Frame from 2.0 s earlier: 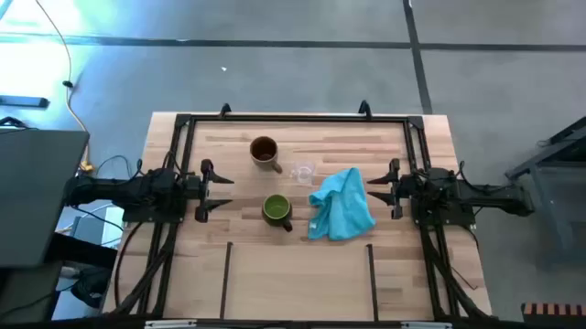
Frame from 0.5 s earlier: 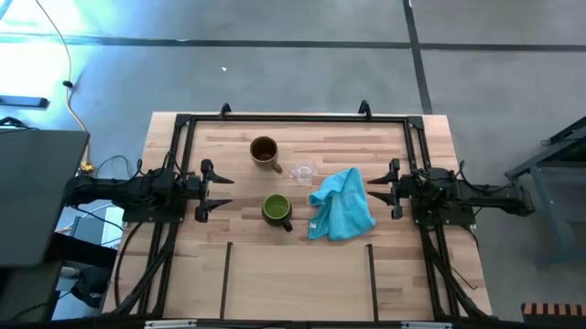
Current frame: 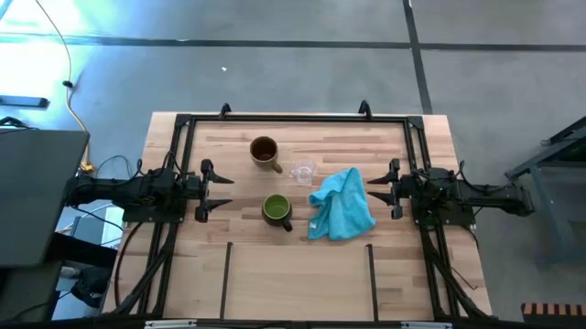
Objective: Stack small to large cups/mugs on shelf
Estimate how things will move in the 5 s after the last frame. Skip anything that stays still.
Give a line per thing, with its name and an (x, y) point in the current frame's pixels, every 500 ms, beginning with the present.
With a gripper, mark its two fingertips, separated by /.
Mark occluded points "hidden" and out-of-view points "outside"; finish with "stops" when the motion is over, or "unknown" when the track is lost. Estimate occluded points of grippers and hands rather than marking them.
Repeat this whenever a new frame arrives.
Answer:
robot's left gripper: (234, 184)/(232, 200) (234, 184)/(232, 200) (234, 184)/(232, 200) (234, 181)/(233, 197) (231, 179)/(227, 191) (229, 177)/(222, 186) (233, 185)/(228, 192) (234, 184)/(230, 191) (232, 179)/(230, 184) (226, 176)/(226, 178) (217, 156)/(218, 158)

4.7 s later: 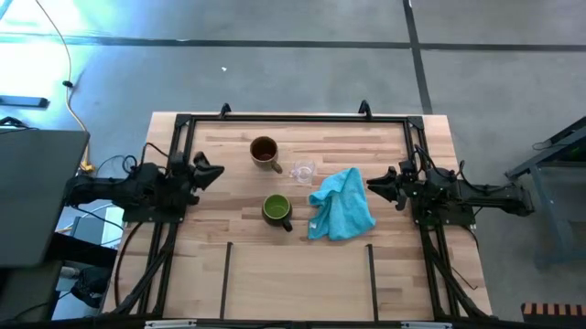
robot's left gripper: (224, 168)/(224, 170) (222, 159)/(223, 161) (245, 165)/(245, 167) (253, 158)/(252, 160) (249, 160)/(249, 162) (253, 157)/(253, 159) (261, 156)/(261, 157) (251, 135)/(252, 137) (250, 139)/(252, 140) (248, 134)/(256, 140) (251, 145)/(260, 149)

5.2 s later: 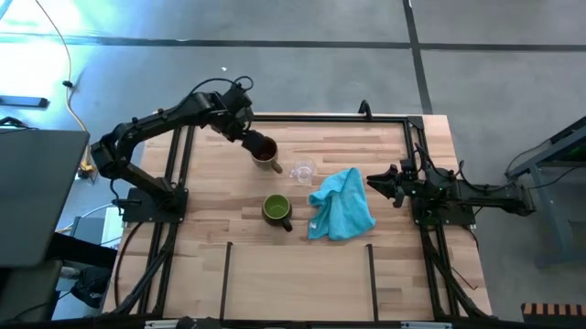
robot's left gripper: (246, 139)/(255, 145) (249, 131)/(258, 138) (250, 132)/(259, 140) (251, 137)/(259, 144) (247, 143)/(254, 148) (246, 145)/(251, 151) (254, 145)/(261, 151) (267, 151)/(271, 158) (264, 159)/(267, 167) (264, 155)/(267, 163) (260, 160)/(263, 168)

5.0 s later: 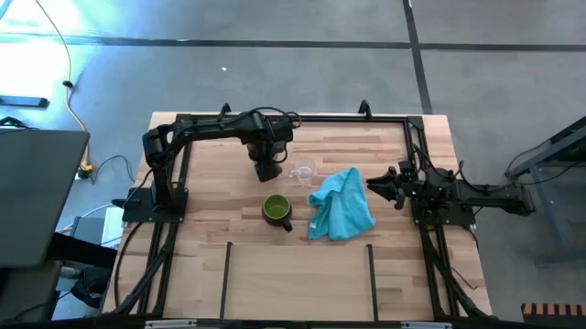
tan mug with brown interior: (266, 154) (264, 154) (262, 152) (267, 150) (269, 152) (271, 154) (272, 162) (271, 181) (268, 203) (262, 223) (261, 241)
robot's left gripper: (260, 160)/(263, 168) (263, 159)/(264, 163) (263, 160)/(263, 161) (265, 158)/(265, 158) (260, 157)/(260, 157) (262, 153)/(262, 153) (265, 168)/(265, 168) (261, 185)/(261, 185) (254, 210)/(254, 210) (244, 234)/(244, 234) (247, 253)/(247, 253)

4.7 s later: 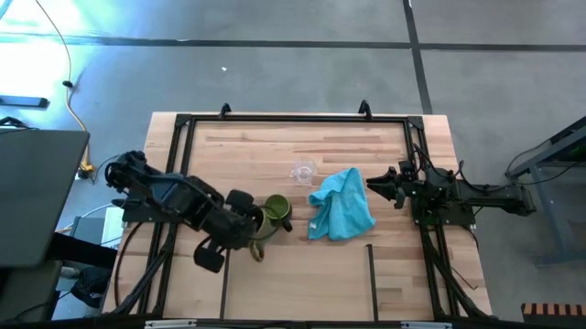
tan mug with brown interior: (260, 231) (261, 247) (262, 262) (260, 272) (256, 277) (256, 278) (256, 280) stops
robot's left gripper: (241, 240)/(241, 240) (253, 255)/(253, 255) (249, 267)/(249, 267) (240, 278)/(240, 278) (239, 282)/(239, 282) (238, 284)/(238, 284) (239, 283)/(239, 283) (239, 284)/(239, 284) (240, 286)/(240, 288) stops

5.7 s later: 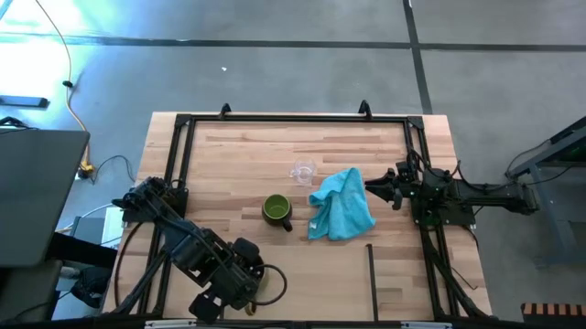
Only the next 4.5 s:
robot's left gripper: (237, 289)/(235, 292) (238, 288)/(236, 291) (244, 281)/(238, 291) (246, 284)/(240, 294) (248, 286)/(243, 296) (249, 287)/(247, 295) stops

